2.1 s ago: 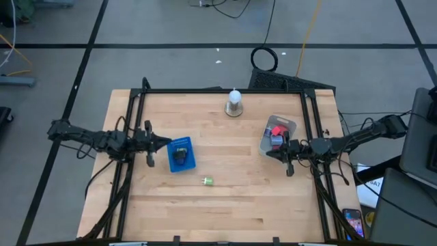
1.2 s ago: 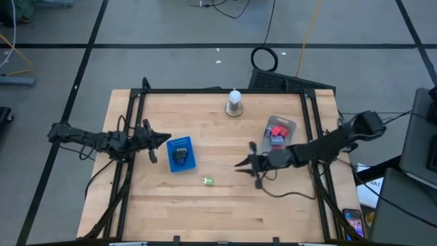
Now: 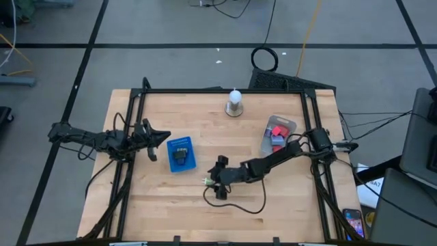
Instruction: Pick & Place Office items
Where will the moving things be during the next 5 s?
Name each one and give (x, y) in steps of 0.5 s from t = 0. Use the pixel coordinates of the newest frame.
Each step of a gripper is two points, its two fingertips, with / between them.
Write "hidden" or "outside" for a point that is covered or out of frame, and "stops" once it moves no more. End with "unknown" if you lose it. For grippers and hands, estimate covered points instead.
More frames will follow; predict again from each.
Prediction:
green and white plug adapter: (208, 181) (208, 181) (208, 182) (228, 169) (248, 156) (263, 143) (270, 136) (274, 138) (267, 148) stops
robot's right gripper: (205, 184)/(206, 171) (206, 187)/(207, 175) (206, 185)/(206, 177) (207, 187)/(207, 182) (234, 165)/(233, 159) (266, 149)/(266, 143) (268, 136)/(270, 131) (272, 142)/(275, 138) (269, 143)/(273, 137) (268, 139)/(270, 133) (278, 137)/(278, 137)

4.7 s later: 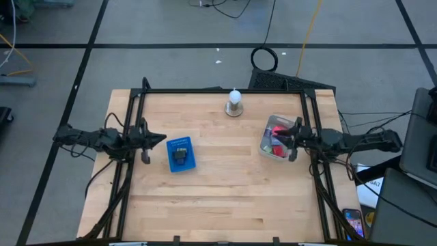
robot's right gripper: (275, 134)/(276, 130) (277, 136)/(277, 136) (276, 140)/(276, 140) stops

